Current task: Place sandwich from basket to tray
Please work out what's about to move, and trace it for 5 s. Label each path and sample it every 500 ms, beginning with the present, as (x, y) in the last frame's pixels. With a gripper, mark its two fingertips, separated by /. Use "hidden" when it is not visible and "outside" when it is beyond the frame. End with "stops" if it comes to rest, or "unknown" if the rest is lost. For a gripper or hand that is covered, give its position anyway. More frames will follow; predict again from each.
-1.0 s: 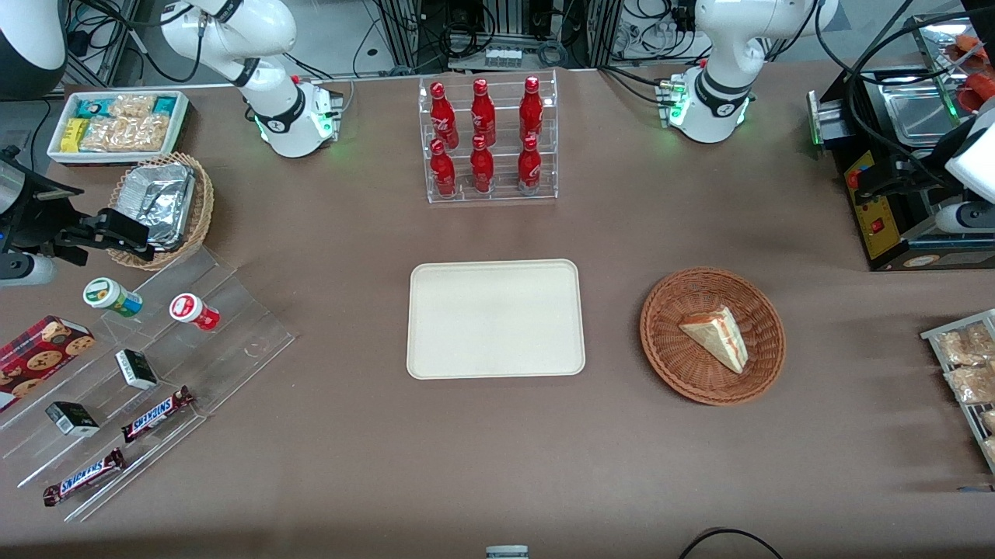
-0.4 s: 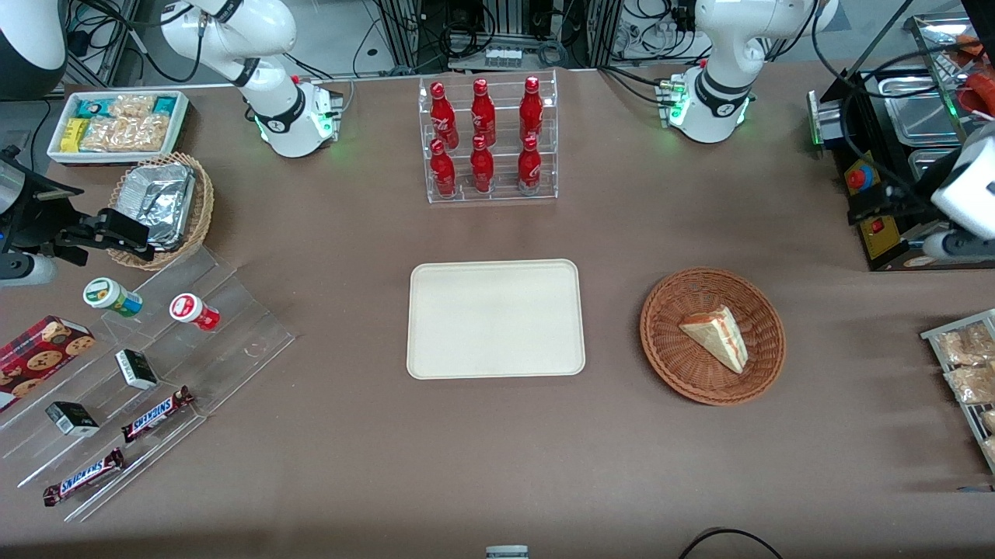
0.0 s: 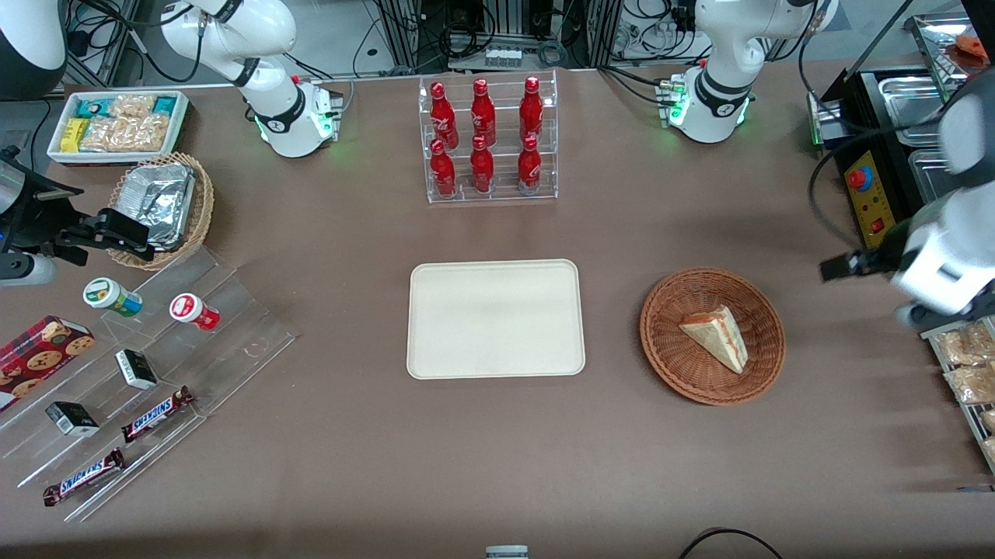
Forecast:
triangular sandwich: (717, 337) (717, 337) (717, 337) (717, 337) (717, 337) (717, 337) (702, 336) (646, 331) (593, 327) (552, 326) (526, 324)
gripper: (826, 275)/(884, 264) (777, 332)/(818, 302) (746, 351)/(775, 314) (720, 350)/(743, 314) (709, 341)/(732, 307) (705, 334)/(723, 309) (718, 325)/(724, 317) (691, 305)/(696, 300) (566, 286)/(572, 284) (536, 297)/(541, 296) (522, 298)/(528, 297)

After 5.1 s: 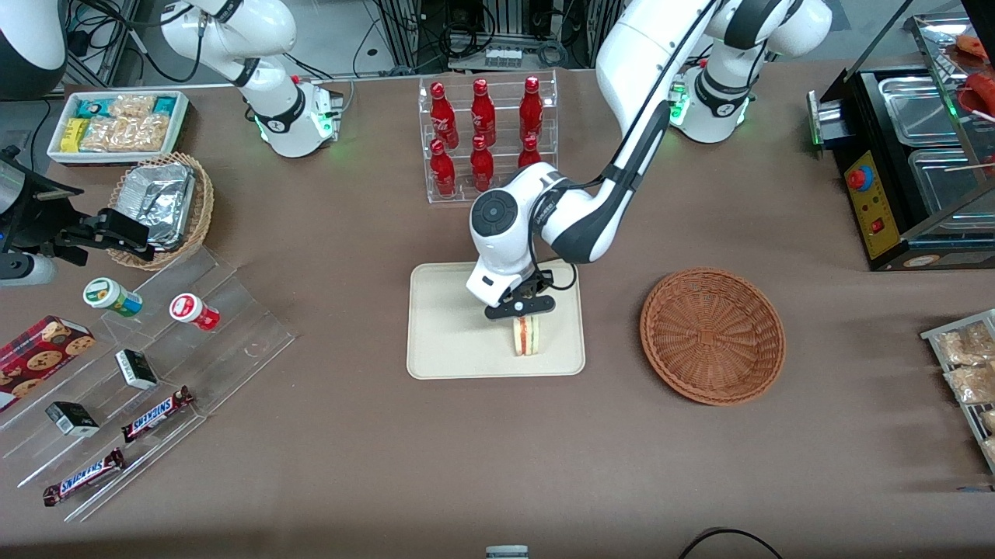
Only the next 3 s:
gripper: (522, 299)/(528, 298) (516, 302)/(531, 299) (522, 305)/(567, 293) (640, 277)/(692, 254) (765, 230)/(826, 210) (863, 201)/(928, 188) (894, 182)/(961, 175)

